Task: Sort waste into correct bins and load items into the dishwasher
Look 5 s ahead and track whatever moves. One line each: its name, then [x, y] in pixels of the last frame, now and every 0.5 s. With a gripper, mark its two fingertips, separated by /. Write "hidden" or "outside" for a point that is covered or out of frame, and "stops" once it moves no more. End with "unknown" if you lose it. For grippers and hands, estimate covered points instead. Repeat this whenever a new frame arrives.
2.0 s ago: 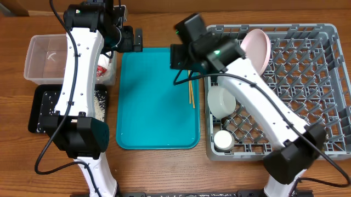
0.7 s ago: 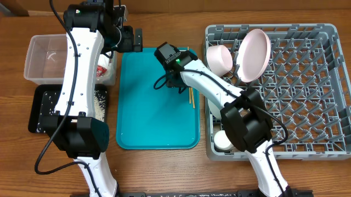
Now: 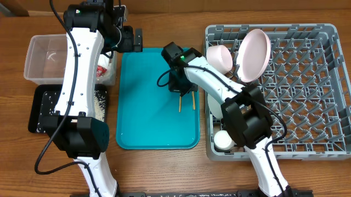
wooden chopstick: [182, 84] [194, 73] [234, 84] [239, 100] [241, 108] stops
wooden chopstick: [192, 82] [192, 82] [192, 82] [192, 82] [192, 82] [192, 82] [192, 82] [192, 82] [191, 82] [188, 82] [181, 75]
robot's right gripper: [181, 91]/[181, 91] [199, 76]/[199, 76] [241, 85]/[241, 85] [238, 101]/[238, 101] [247, 112]/[262, 112] [198, 71]/[214, 70] [178, 75]/[191, 74] [175, 82]/[187, 81] [185, 87]/[197, 86] [187, 92]/[187, 92] [183, 81]/[183, 81]

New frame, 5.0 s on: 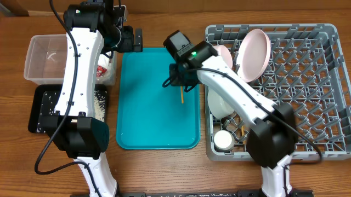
wooden chopstick: [180, 74] [230, 90] [244, 103] [241, 108] stops
robot's right gripper: [183, 80]/[183, 80] [240, 90]/[240, 90] [248, 109]/[263, 109] [241, 91]/[276, 96] [284, 119]/[321, 125] [275, 90]/[308, 94] [260, 106]/[288, 107] [255, 111]/[282, 111] stops

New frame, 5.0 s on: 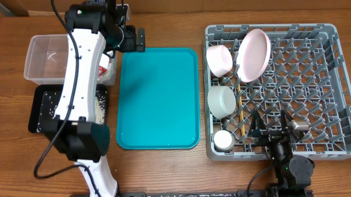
robot's left gripper: [117, 47]/[145, 45] [111, 29]/[142, 30] [95, 68]/[127, 72] [92, 107]/[124, 110] [97, 114]/[127, 117] stops

